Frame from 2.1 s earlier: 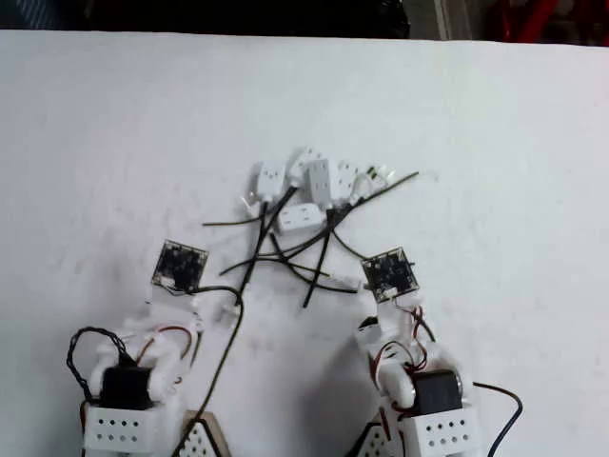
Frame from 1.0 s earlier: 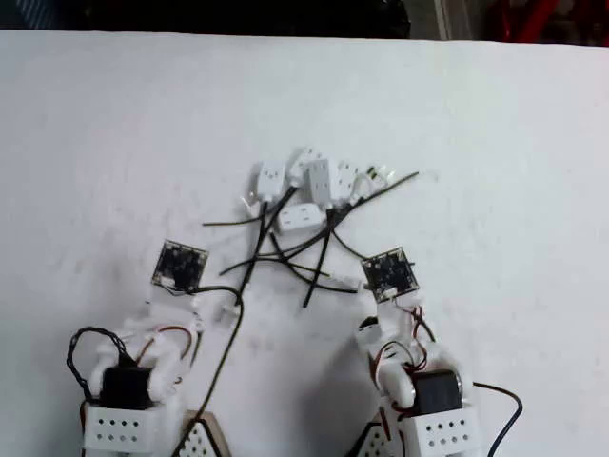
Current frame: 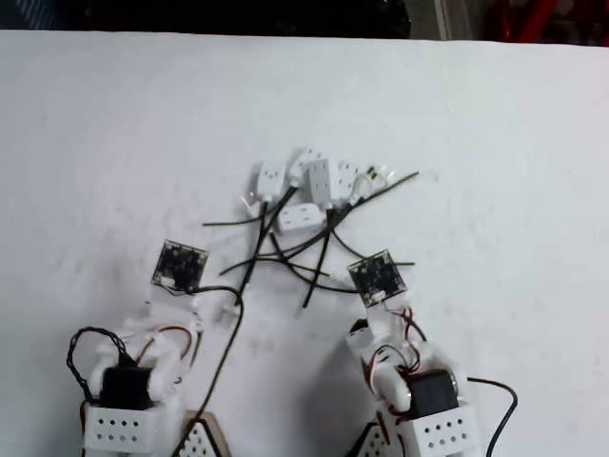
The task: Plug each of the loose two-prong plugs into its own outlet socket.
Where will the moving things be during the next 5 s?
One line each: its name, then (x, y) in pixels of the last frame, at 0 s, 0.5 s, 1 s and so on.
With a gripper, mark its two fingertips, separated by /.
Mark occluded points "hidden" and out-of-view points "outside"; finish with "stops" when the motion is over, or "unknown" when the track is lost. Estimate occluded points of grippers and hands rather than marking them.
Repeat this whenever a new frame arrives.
white two-prong plug with black cord: (346, 281) (346, 281) (346, 281) (346, 281) (345, 281) (346, 279) (354, 275) (368, 269) (357, 233) stops
left gripper: (186, 321)/(178, 319) (153, 313)/(146, 313) (146, 308)/(139, 306) stops
right gripper: (362, 322)/(369, 319) (363, 312)/(376, 304) (376, 294)/(409, 269) (340, 283)/(367, 250) (332, 287)/(354, 255) (337, 291)/(352, 262) (349, 285)/(359, 265) (364, 280)/(373, 266) (367, 253)/(377, 243) (364, 253)/(374, 244) (361, 253)/(371, 244)

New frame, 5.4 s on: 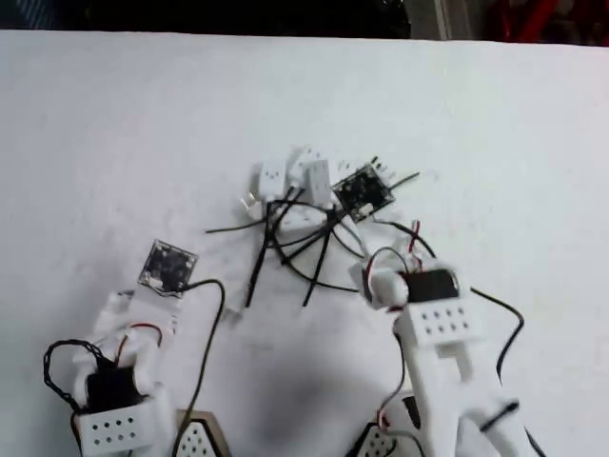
white two-prong plug with black cord: (353, 231) (365, 284) (370, 300) (368, 275) (365, 242) (369, 216) (404, 214) (420, 213) stops
white two-prong plug with black cord: (237, 309) (237, 309) (237, 309) (237, 309) (237, 309) (237, 309) (237, 309) (236, 309) (235, 309) (234, 309) (221, 328)
white outlet socket with black cord: (301, 218) (301, 218) (301, 218) (301, 218) (301, 218) (301, 218) (301, 218) (301, 219) (301, 220) (301, 221) (280, 243)
left gripper: (147, 308)/(141, 306) (147, 308)/(141, 306) (147, 308)/(141, 306) (149, 301)/(142, 298) (151, 291)/(144, 288) (166, 280)/(155, 273) (228, 260)/(205, 233) (265, 247)/(241, 214) (285, 239)/(268, 209) (305, 231)/(295, 204) (283, 255)/(272, 228)
right gripper: (359, 253)/(369, 245) (361, 293)/(372, 283) (364, 302)/(376, 292) (361, 276)/(374, 269) (357, 243)/(371, 240) (361, 215)/(375, 216) (397, 207)/(411, 212) (412, 203)/(427, 210) stops

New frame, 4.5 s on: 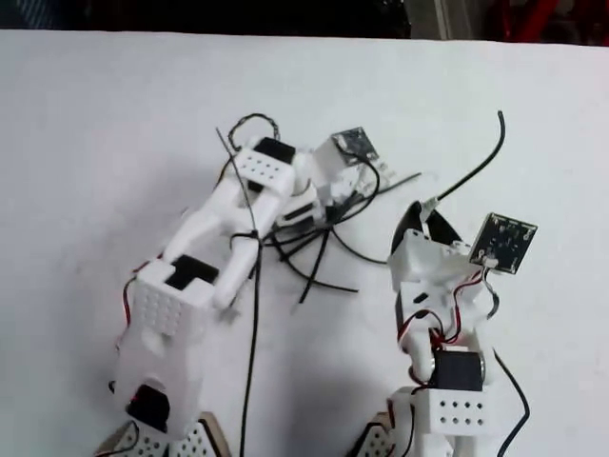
white two-prong plug with black cord: (424, 212) (420, 214) (416, 215) (412, 216) (347, 241) (282, 266) (233, 278) (215, 277) (215, 276) (216, 277) (221, 279)
white two-prong plug with black cord: (378, 180) (372, 184) (367, 189) (362, 193) stops
white two-prong plug with black cord: (365, 177) (364, 182) (362, 186) stops
white two-prong plug with black cord: (234, 309) (221, 328) (208, 346) (195, 364) stops
white outlet socket with black cord: (301, 221) (280, 243) (259, 266) (238, 288) (233, 292) (228, 296) (226, 297) hidden hidden hidden hidden
white outlet socket with black cord: (330, 185) (325, 191) (319, 197) (314, 204) stops
left gripper: (305, 231)/(295, 204) (283, 255)/(272, 228) (260, 278)/(249, 253) (238, 302)/(226, 277) (198, 300)/(173, 285) (159, 299)/(120, 292) (143, 298)/(99, 295) (140, 271)/(93, 273) (167, 247)/(111, 249) (215, 236)/(147, 232) (175, 246)/(114, 253)
right gripper: (417, 202)/(431, 209) (412, 203)/(427, 211) (408, 205)/(423, 212) (403, 207)/(419, 213) (338, 234)/(354, 234) (272, 262)/(289, 255) (223, 277)/(240, 267) (206, 277)/(222, 267) (205, 277)/(221, 265) (207, 278)/(224, 267) (210, 279)/(227, 268)

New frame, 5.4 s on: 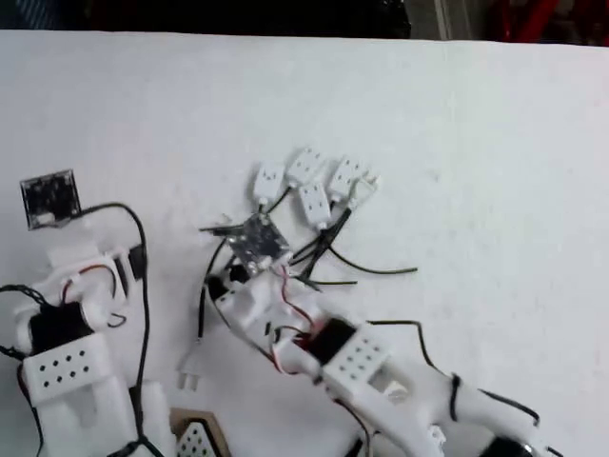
white two-prong plug with black cord: (362, 193) (362, 193) (362, 193) (362, 193) (362, 193) (364, 192) (365, 191) (365, 191) (368, 189) (370, 186) (371, 182)
white two-prong plug with black cord: (361, 190) (361, 190) (361, 190) (361, 190) (361, 190) (364, 189) (366, 188) (366, 187) (368, 186) (371, 180) (373, 174)
white outlet socket with black cord: (268, 182) (268, 182) (268, 182) (270, 179) (271, 176) (273, 173) (274, 170) (274, 170) (274, 170) hidden (274, 170)
right gripper: (212, 279)/(230, 268) (210, 288)/(227, 279) (210, 289)/(227, 280) (217, 286)/(233, 276) (224, 282)/(239, 271) (228, 281)/(243, 270) (233, 280)/(248, 269) (242, 278)/(256, 268) (248, 285)/(262, 274) (252, 255)/(267, 246) (275, 183)/(292, 176)

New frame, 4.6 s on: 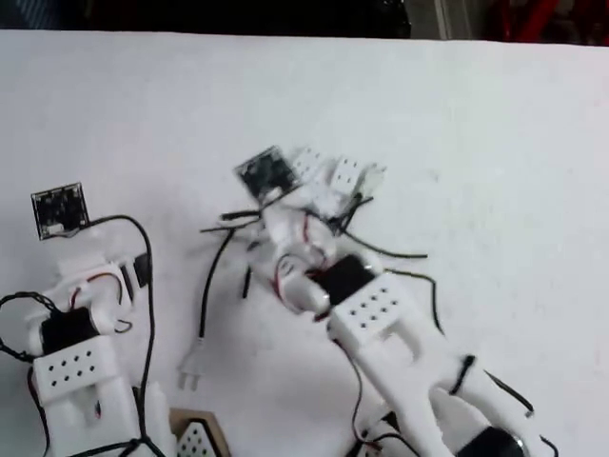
white two-prong plug with black cord: hidden hidden (325, 109) (334, 82) hidden hidden hidden hidden hidden hidden hidden
white two-prong plug with black cord: (370, 186) (371, 182) hidden hidden (365, 188) (365, 188) (365, 188) (362, 190) (359, 199) (357, 227) (354, 232)
white two-prong plug with black cord: (372, 179) (373, 174) hidden hidden (365, 186) (365, 186) (364, 186) (360, 188) (356, 194) (354, 211) hidden
white outlet socket with black cord: hidden hidden (319, 109) (338, 77) (372, 93) (366, 132) (364, 135) (364, 139) (364, 142) hidden hidden
white outlet socket with black cord: (321, 200) hidden hidden (307, 206) stops
right gripper: (253, 248)/(268, 238) (282, 169)/(300, 163) (311, 104)/(333, 104) (328, 75)/(351, 74) (358, 86)/(379, 85) (361, 134)/(381, 127) (363, 162)/(383, 138) (355, 184)/(375, 158) (350, 205)/(369, 178) (351, 225)/(367, 196) (345, 238)/(362, 210)

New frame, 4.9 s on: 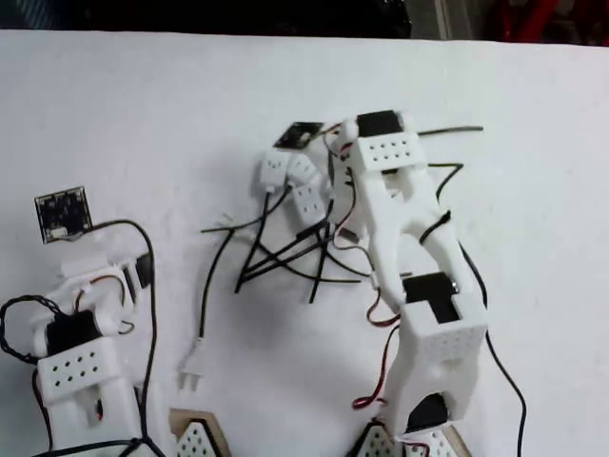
white two-prong plug with black cord: (352, 229) (360, 244) (364, 252) (364, 252) (364, 252) (364, 252) (363, 252) (362, 251) (362, 251) hidden hidden
white two-prong plug with black cord: hidden hidden (355, 228) (385, 259) (380, 264) (382, 268) (391, 277) (396, 285) (402, 260) (366, 236) (324, 225)
left gripper: (149, 264)/(95, 279) (149, 264)/(95, 279) (149, 264)/(95, 279) (149, 264)/(95, 279) (149, 264)/(95, 279) (149, 264)/(95, 279) (149, 264)/(95, 279) (149, 264)/(95, 279) (149, 264)/(95, 279) (149, 264)/(95, 279) (169, 246)/(111, 263)
right gripper: (345, 238)/(364, 208) (342, 240)/(358, 218) (347, 233)/(362, 219) (375, 261)/(388, 245) (380, 278)/(394, 251) (387, 286)/(399, 260) (391, 289)/(402, 272) (390, 290)/(402, 278) (397, 268)/(409, 255) (358, 246)/(372, 238) (314, 233)/(331, 228)

